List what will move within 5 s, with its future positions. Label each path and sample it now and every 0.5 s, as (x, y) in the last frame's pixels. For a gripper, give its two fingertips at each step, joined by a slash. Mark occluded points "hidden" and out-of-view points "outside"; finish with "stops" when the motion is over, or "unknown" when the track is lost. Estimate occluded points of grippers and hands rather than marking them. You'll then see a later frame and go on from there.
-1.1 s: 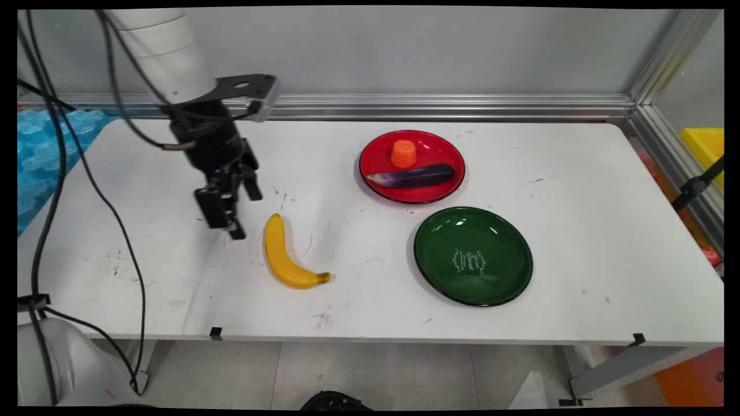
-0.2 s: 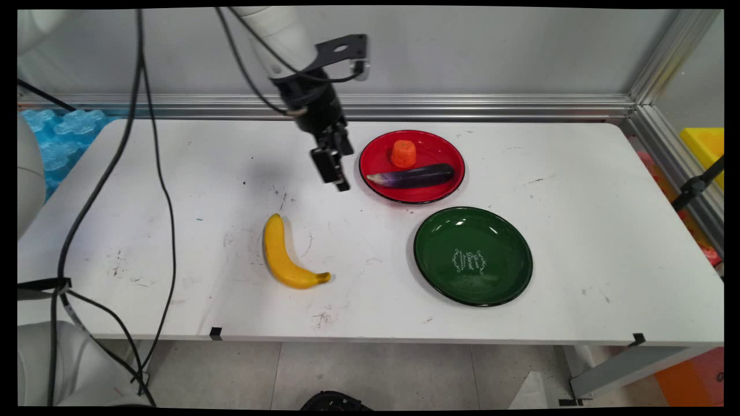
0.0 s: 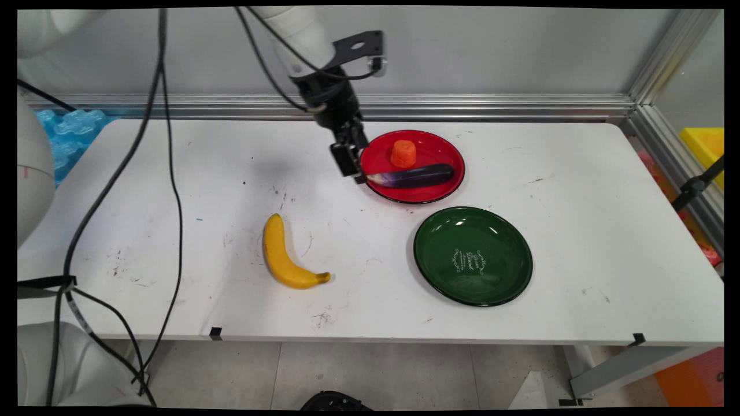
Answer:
black robot gripper: (362, 181)/(365, 147) (392, 171)/(392, 139) (413, 171)/(412, 140) (422, 175)/(422, 145) (425, 179)/(425, 150) (425, 182)/(424, 154) (422, 185)/(420, 157) (420, 186)/(419, 163) (419, 184)/(419, 165) (419, 181)/(419, 166) (419, 177)/(420, 162)

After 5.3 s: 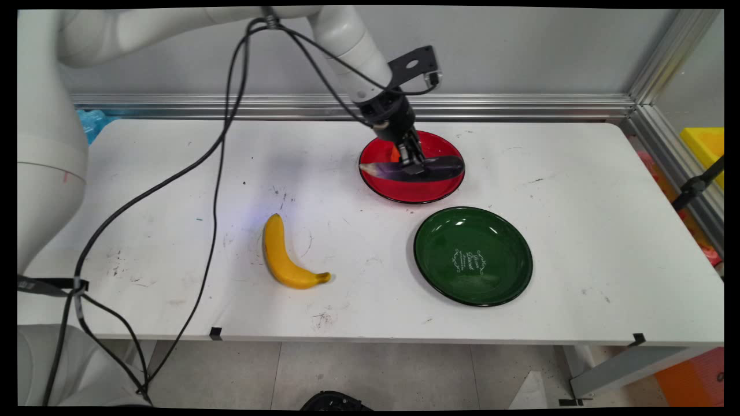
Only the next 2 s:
purple eggplant: (414, 170) (394, 190) (374, 210) (366, 226) (368, 235)
black robot gripper: (419, 174)/(421, 159) (396, 196)/(402, 181) (374, 217)/(383, 202) (368, 233)/(377, 218) (370, 242)/(378, 226)

